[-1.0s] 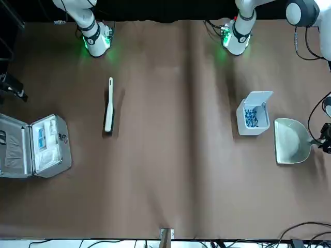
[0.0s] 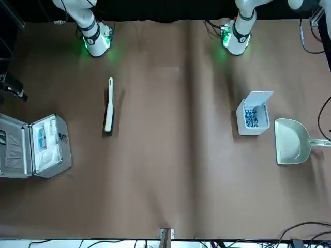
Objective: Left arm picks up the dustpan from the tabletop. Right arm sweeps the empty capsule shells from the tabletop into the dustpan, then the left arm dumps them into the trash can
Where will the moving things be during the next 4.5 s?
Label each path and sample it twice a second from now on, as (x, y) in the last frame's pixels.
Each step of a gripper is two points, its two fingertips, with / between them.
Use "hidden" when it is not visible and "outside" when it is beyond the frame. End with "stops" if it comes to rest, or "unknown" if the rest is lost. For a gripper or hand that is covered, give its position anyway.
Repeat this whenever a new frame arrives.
right gripper: outside (325, 133)/(325, 154) (307, 138)/(325, 139) (290, 134)/(311, 131) (284, 126)/(307, 125) (283, 107)/(308, 108) (282, 105)/(307, 106) (278, 105)/(302, 106) (276, 106)/(301, 106) (279, 107)/(304, 105)

